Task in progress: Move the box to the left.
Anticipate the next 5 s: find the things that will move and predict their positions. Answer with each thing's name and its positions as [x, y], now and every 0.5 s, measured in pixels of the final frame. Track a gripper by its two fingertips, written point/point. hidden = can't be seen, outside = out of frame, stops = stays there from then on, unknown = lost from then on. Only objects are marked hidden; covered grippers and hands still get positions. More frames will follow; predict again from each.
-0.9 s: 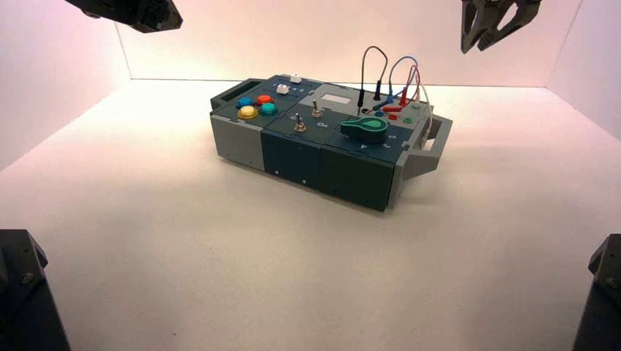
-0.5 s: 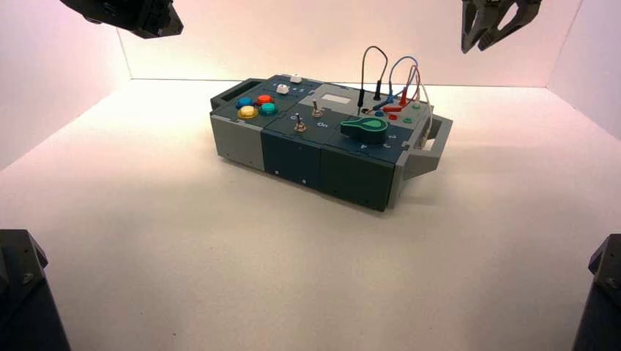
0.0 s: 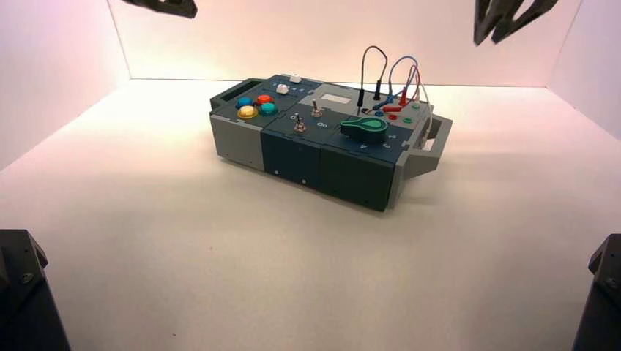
grey and blue control box: [326, 138] [326, 138] [326, 138] [326, 138] [326, 138] [326, 138] [326, 138] [324, 138] [321, 140] [311, 143] [298, 145]
robot's left gripper: [183, 17]/[183, 17] outside [200, 10]/[200, 10] [214, 55]/[214, 55] [235, 67]/[235, 67] [231, 72]/[231, 72] [237, 89]/[237, 89] [236, 93]/[236, 93] [228, 104]/[228, 104] [208, 117]/[208, 117] [186, 131]/[187, 131]
robot's right gripper: [464, 39]/[513, 38] [503, 41]/[556, 46] [513, 59]/[553, 68] [517, 84]/[523, 85] [471, 99]/[472, 99] [454, 114]/[454, 114] [436, 121]/[436, 121] [427, 137]/[427, 137] [425, 145]/[425, 145] [418, 139]/[418, 139] [403, 136]/[403, 136]

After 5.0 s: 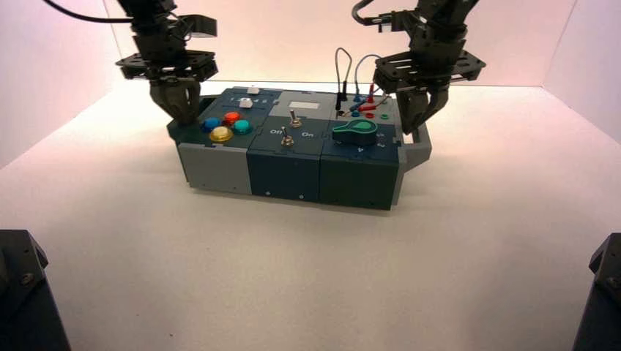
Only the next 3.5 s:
grey and blue control box: [298, 145] [270, 143] [244, 142] [231, 141] stops
robot's left gripper: [186, 131]/[187, 131] [155, 131]/[155, 131] [134, 119]/[134, 119] [125, 117]/[125, 117] [127, 94]/[128, 94] [142, 71]/[142, 71] [154, 37]/[154, 37] [151, 38]/[151, 38]
robot's right gripper: [403, 136]/[403, 136] [374, 131]/[375, 131] [346, 127]/[346, 127] [333, 127]/[333, 127] [326, 112]/[326, 112] [345, 92]/[345, 92] [387, 31]/[388, 31] [414, 14]/[414, 14]

